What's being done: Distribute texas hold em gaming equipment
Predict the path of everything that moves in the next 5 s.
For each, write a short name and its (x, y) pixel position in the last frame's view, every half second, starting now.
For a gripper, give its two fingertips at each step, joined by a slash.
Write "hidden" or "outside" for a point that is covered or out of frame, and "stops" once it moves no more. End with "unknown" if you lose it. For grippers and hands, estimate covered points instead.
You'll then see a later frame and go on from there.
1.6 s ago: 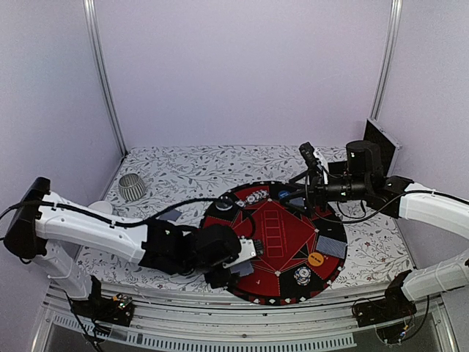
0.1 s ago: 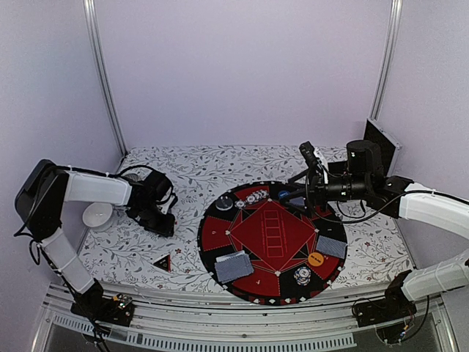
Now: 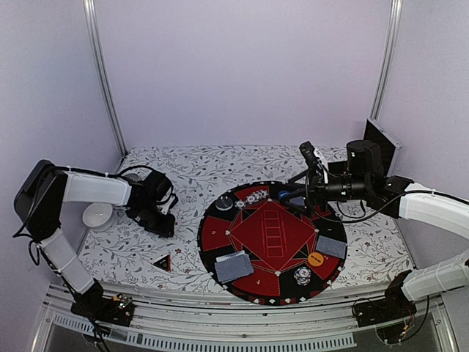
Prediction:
ten of diamonds playing card: hidden hidden hidden hidden (236, 220) (238, 224) hidden (234, 264) stops
robot's left gripper: (163, 232)/(173, 235) (203, 209)/(211, 221) (215, 204)/(223, 219) (215, 203)/(225, 222) (214, 198)/(221, 226) (230, 228)/(230, 229) (224, 260)/(224, 260) (224, 264)/(224, 266) (223, 248)/(228, 276) (156, 206)/(181, 216) (159, 231)/(180, 238)
robot's right gripper: (280, 200)/(289, 183) (265, 183)/(271, 179) (232, 201)/(232, 199) (229, 207)/(229, 207) (252, 223)/(252, 223) (251, 226)/(249, 217) (274, 202)/(281, 182) stops

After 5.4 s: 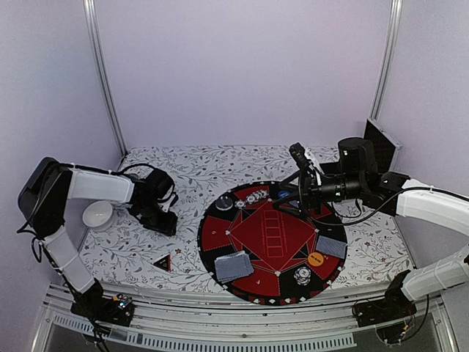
hearts face playing card: hidden hidden hidden (225, 218) (233, 226) (241, 227) (239, 235) (234, 249) (230, 262) stops
robot's left gripper: (162, 230)/(175, 234) (175, 224)/(181, 228) (210, 203)/(217, 214) (214, 207)/(220, 218) (215, 196)/(227, 227) (229, 231)/(229, 239) (229, 245)/(229, 245) (220, 265)/(220, 265) (220, 261)/(221, 267) (221, 244)/(228, 269) (143, 205)/(169, 208)
robot's right gripper: (273, 205)/(280, 186) (270, 197)/(279, 183) (234, 202)/(237, 198) (227, 206)/(227, 205) (249, 220)/(249, 219) (250, 229)/(250, 228) (274, 218)/(278, 188) (278, 206)/(284, 179) stops

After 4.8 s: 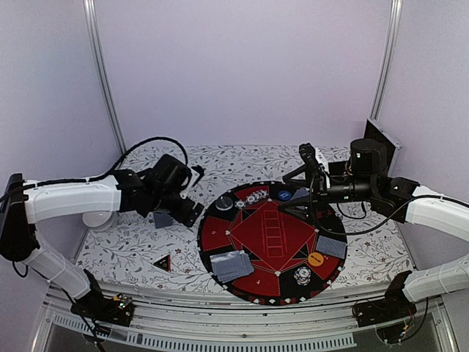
three of diamonds playing card: (162, 218) (162, 218) (162, 218) (167, 222) (169, 229) hidden (207, 217) (212, 221) (230, 223) (239, 222) (252, 224)
robot's left gripper: (177, 197)/(201, 214) (143, 216)/(169, 214) (150, 215)/(175, 212) (159, 217)/(177, 218) (165, 224)/(178, 227) (170, 221)/(183, 226) (198, 211)/(210, 226) (208, 209)/(219, 226) (209, 191)/(222, 214) (229, 213)/(232, 222) (231, 214)/(231, 215)
robot's right gripper: (279, 207)/(284, 179) (279, 207)/(284, 179) (279, 210)/(283, 182) (279, 210)/(283, 182) (279, 210)/(283, 182) (259, 195)/(270, 185) (226, 194)/(233, 198) (214, 214)/(216, 215) (237, 218)/(237, 218) (244, 215)/(244, 214) (252, 215)/(251, 206)

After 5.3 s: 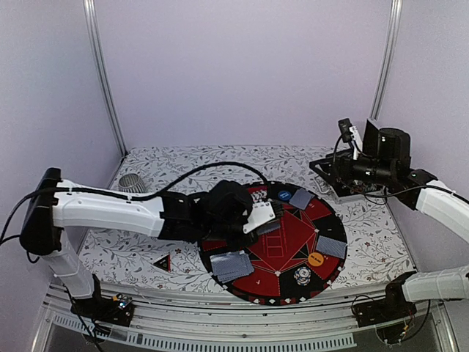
three of diamonds playing card: (266, 228) hidden hidden hidden hidden (277, 257) hidden (277, 257) stops
robot's left gripper: (257, 226)/(257, 227) (273, 249)/(273, 249) (276, 251)/(275, 251) (275, 239)/(275, 239) (275, 251)/(275, 251) (273, 256)/(271, 264) (280, 252)/(276, 274) (220, 221)/(236, 238) (196, 246)/(211, 252) (207, 257)/(216, 261) (211, 256)/(217, 259)
robot's right gripper: (309, 166)/(324, 159) (316, 170)/(332, 164) (316, 170)/(331, 165) (321, 171)/(334, 165) (331, 177)/(339, 169) (335, 174)/(342, 164) (337, 170)/(344, 160) (326, 169)/(333, 164) (269, 239)/(279, 236) (251, 252)/(262, 249) (249, 251)/(260, 248)

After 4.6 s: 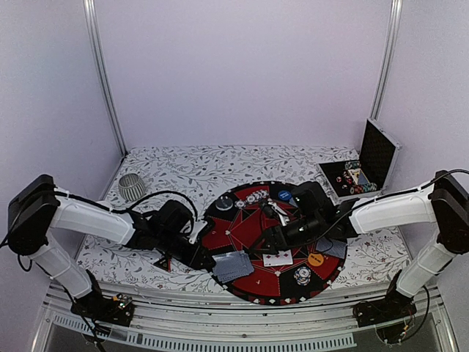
ten of diamonds playing card: (233, 266) (233, 266) (233, 266) (233, 266) (233, 266) (233, 266) (233, 266) (233, 266) (233, 267) (239, 270) (251, 276)
hearts face playing card: (228, 263) (231, 266) (231, 267) (230, 267) (230, 267) (230, 268) (231, 268) (231, 269) (229, 267) (224, 256) (224, 255)
robot's left gripper: (207, 261)/(215, 264) (213, 258)/(216, 260) (211, 262)/(212, 262) (211, 263)/(217, 267) (214, 265)/(214, 265) (212, 254)/(212, 254) (201, 259)/(213, 265) (214, 268)/(219, 270) (213, 271)/(214, 271) (213, 252)/(213, 252) (212, 255)/(212, 255)
robot's right gripper: (250, 250)/(261, 248) (249, 251)/(260, 248) (249, 251)/(260, 248) (249, 251)/(260, 248) (249, 250)/(261, 247) (252, 247)/(264, 242) (260, 226)/(271, 221) (261, 229)/(272, 225) (261, 230)/(273, 225) (264, 229)/(276, 224) (253, 234)/(264, 232)

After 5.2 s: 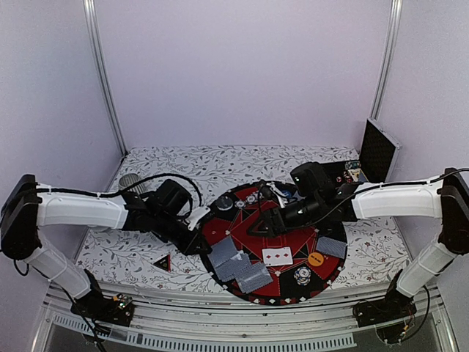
hearts face playing card: (222, 252) (260, 211) (279, 215) (278, 221) (276, 226) (273, 231) (269, 234) (274, 239) stops
robot's left gripper: (210, 251)/(210, 251) (241, 211)/(241, 211) (267, 221)/(267, 221) (265, 217)/(265, 217) (249, 200)/(248, 219) (200, 184)/(222, 210) (198, 214)/(221, 238) (197, 219)/(220, 242) (194, 221)/(216, 243) (213, 273)/(219, 283) (229, 291)/(234, 298)
robot's right gripper: (248, 232)/(258, 230) (275, 189)/(285, 190) (274, 201)/(286, 205) (276, 206)/(281, 208) (282, 207)/(282, 207) (274, 229)/(275, 229) (270, 232)/(271, 232) (274, 236)/(281, 237) (275, 230)/(293, 226) (264, 261)/(270, 257) (261, 267)/(268, 263)

